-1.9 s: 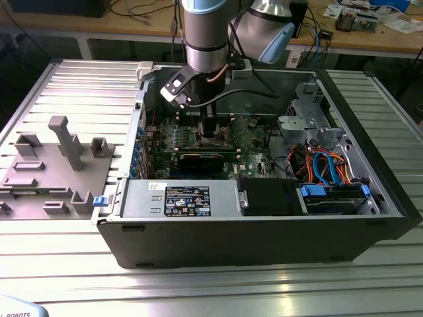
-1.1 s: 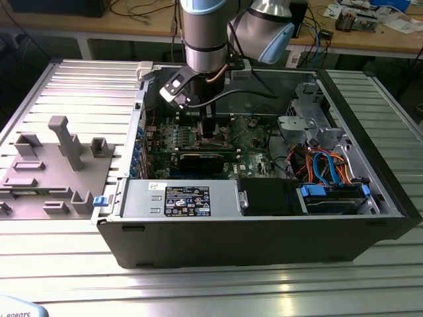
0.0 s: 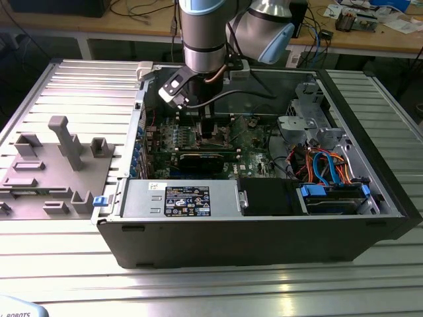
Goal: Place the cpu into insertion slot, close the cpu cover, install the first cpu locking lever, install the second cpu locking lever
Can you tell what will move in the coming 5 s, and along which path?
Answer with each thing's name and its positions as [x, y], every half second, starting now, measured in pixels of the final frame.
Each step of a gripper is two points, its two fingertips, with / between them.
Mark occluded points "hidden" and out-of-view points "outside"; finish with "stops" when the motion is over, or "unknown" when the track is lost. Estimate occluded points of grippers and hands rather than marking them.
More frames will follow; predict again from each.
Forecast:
gripper: [207, 136]/[205, 124] [207, 136]/[205, 124] [206, 138]/[205, 125] [208, 139]/[207, 127] [209, 140]/[209, 128] stops

